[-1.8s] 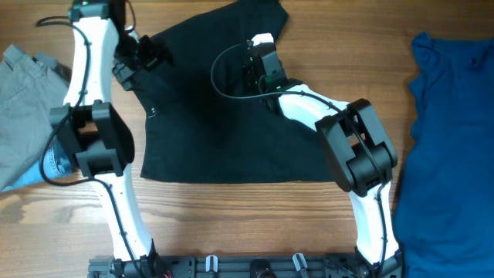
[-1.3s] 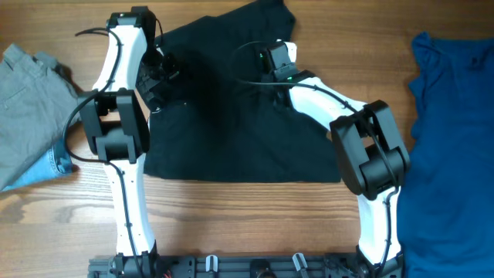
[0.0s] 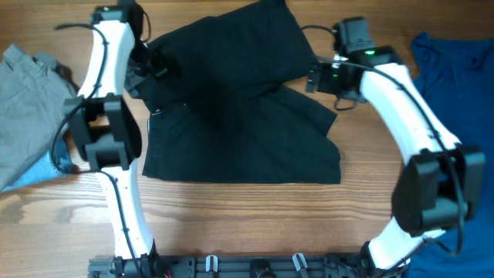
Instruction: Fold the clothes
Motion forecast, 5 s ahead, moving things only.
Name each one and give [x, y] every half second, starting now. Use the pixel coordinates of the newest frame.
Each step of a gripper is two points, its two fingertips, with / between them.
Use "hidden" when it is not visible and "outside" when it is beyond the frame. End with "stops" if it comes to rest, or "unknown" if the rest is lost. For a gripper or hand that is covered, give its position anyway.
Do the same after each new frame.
black shorts: [233, 103] [233, 103] [233, 103] [233, 103] [233, 103] [233, 103] [233, 103] [232, 102] [231, 101] [249, 95] [267, 90]
robot's left gripper: [150, 98]/[180, 79] [139, 115]/[173, 97] [136, 157]/[174, 140] [150, 192]/[177, 164] [158, 199]/[172, 167] [156, 199]/[167, 171] [152, 179]/[155, 169] [153, 176]/[153, 176] [159, 175]/[159, 175] [183, 167]/[183, 167] [174, 123]/[174, 123]
robot's right gripper: [312, 84]/[347, 91] [336, 111]/[369, 128] [340, 128]/[374, 143] [328, 155]/[353, 179] [323, 167]/[340, 191] [319, 164]/[331, 183] [323, 168]/[328, 177] [324, 167]/[329, 174] [343, 154]/[343, 154] [400, 122]/[400, 123] [394, 41]/[395, 41]

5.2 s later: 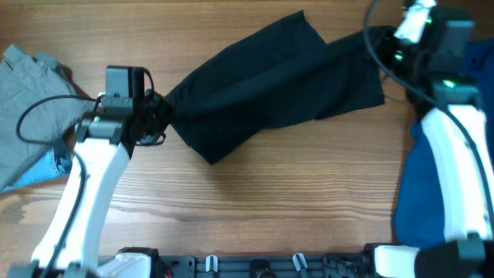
black shorts: [275, 87] [268, 85] [262, 84] [257, 84] [256, 85] [251, 86] [245, 88] [239, 90] stops
robot's left gripper: [166, 114]/[166, 114] [171, 116]/[171, 116] [159, 120]/[169, 97] [146, 123]/[163, 91] [162, 123]/[183, 103] [189, 89]/[199, 84] [174, 97]/[182, 90] [159, 99]/[170, 83] [133, 132]/[146, 100] [157, 141]/[175, 113] [180, 134]/[195, 118]
robot's right gripper: [367, 31]/[367, 32] [332, 18]/[332, 18] [292, 3]/[317, 5] [293, 42]/[323, 46] [294, 67]/[319, 70] [302, 83]/[313, 84] [305, 88]/[316, 89] [305, 90]/[316, 91] [301, 82]/[311, 83] [302, 61]/[313, 61] [308, 99]/[317, 99]

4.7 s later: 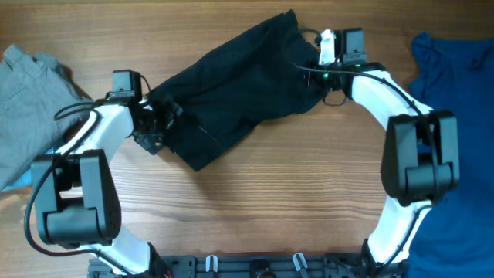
black shorts: [237, 90] [239, 92] [240, 94] [242, 95] [242, 96] [240, 94] [242, 96] [245, 97] [247, 98] [256, 105] [250, 117]
robot's left gripper: [166, 143]/[187, 116] [185, 122]/[187, 121] [168, 122]/[168, 122] [164, 135]/[165, 134] [152, 150]/[178, 129] [173, 133]/[175, 132] [163, 138]/[177, 128] [155, 143]/[180, 128] [158, 130]/[177, 118] [172, 120]/[174, 119] [178, 135]/[178, 135]
robot's right gripper: [301, 73]/[311, 74] [321, 115]/[325, 116] [338, 114]/[342, 114] [306, 62]/[312, 61] [292, 81]/[298, 81] [311, 106]/[315, 105] [319, 115]/[320, 115] [312, 90]/[324, 89] [304, 75]/[318, 74] [322, 102]/[331, 102] [347, 122]/[350, 123]

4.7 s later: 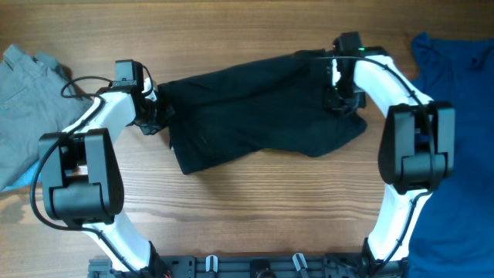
black shorts: [261, 110] [242, 122] [228, 127] [222, 123] [219, 121] [222, 122] [239, 127] [255, 133] [259, 134] [257, 132] [256, 131]
robot's left gripper: [175, 120]/[176, 120] [167, 125]/[168, 125] [149, 103]/[150, 103] [154, 101]/[154, 101] [157, 90]/[157, 89] [157, 91]/[158, 91] [202, 93]/[202, 93] [254, 110]/[254, 110] [259, 112]/[272, 112] [243, 71]/[264, 68] [216, 67]/[236, 61]
robot's right gripper: [335, 112]/[341, 112] [344, 117]/[348, 118] [275, 105]/[276, 105] [213, 153]/[213, 153] [203, 157]/[203, 156] [262, 115]/[264, 115] [305, 126]/[307, 126] [304, 136]/[306, 136] [305, 136]/[306, 136] [323, 115]/[323, 115] [277, 117]/[278, 116]

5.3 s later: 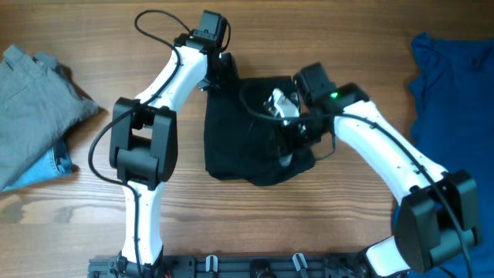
black shorts: [256, 131] [258, 148] [258, 149] [259, 149] [259, 149] [254, 146] [233, 130] [192, 112] [147, 93] [100, 78] [48, 83]
robot's left gripper: [216, 83]/[235, 78] [205, 135]/[218, 133] [204, 131]/[224, 127] [213, 105]/[245, 106] [219, 113]/[248, 116] [246, 125]/[248, 125] [219, 113]/[219, 113] [164, 83]/[164, 83] [118, 70]/[119, 70] [77, 55]/[78, 55] outside
robot's right gripper: [266, 153]/[267, 153] [304, 147]/[308, 146] [316, 114]/[327, 114] [317, 116]/[328, 116] [317, 118]/[329, 118] [318, 120]/[329, 120] [320, 123]/[328, 123] stops

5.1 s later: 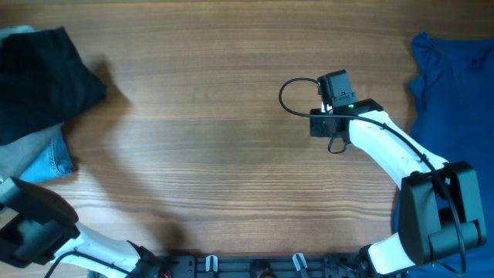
black shorts: [37, 83] [29, 86] [44, 95] [50, 99] stops
robot's left gripper: outside outside outside outside [101, 55]/[135, 38] [148, 102]/[186, 94] [142, 121]/[181, 113] [119, 131]/[165, 124] [113, 164]/[160, 159] stops
robot's right gripper: [320, 124]/[329, 124] [321, 125]/[329, 125] [321, 126]/[329, 126] [320, 126]/[330, 126] [293, 127]/[321, 128] [307, 109]/[340, 114] [324, 111]/[364, 114] [342, 129]/[384, 131] [348, 142]/[391, 143] [376, 155]/[422, 167] [387, 124]/[436, 136]

